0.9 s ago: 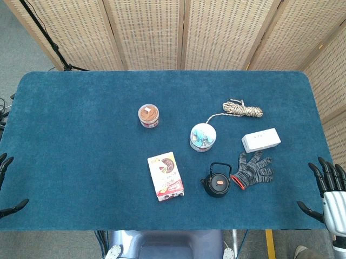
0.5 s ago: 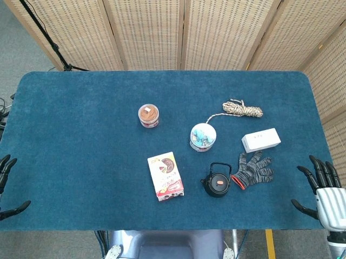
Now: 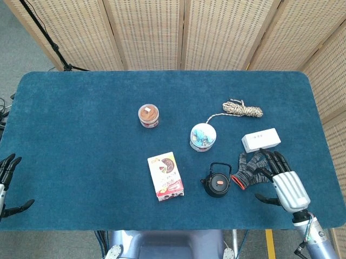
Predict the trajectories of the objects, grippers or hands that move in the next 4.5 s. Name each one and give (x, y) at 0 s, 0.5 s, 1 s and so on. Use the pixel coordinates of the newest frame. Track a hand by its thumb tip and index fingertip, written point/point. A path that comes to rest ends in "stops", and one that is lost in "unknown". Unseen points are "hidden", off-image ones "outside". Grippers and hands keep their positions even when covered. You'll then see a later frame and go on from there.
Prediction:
black teapot lid with orange knob: (219, 183) (219, 183) (219, 183) (219, 183) (219, 183) (219, 183) (220, 182) (229, 169) (251, 170) (265, 170)
right robot hand: (255, 195)/(254, 173) (227, 191)/(222, 170) (217, 187)/(211, 174) (218, 186)/(216, 176) (218, 186)/(218, 179) (220, 185)/(219, 180) (221, 185)/(220, 179) (230, 172)/(229, 166) (252, 172)/(252, 166) (265, 173)/(265, 167)

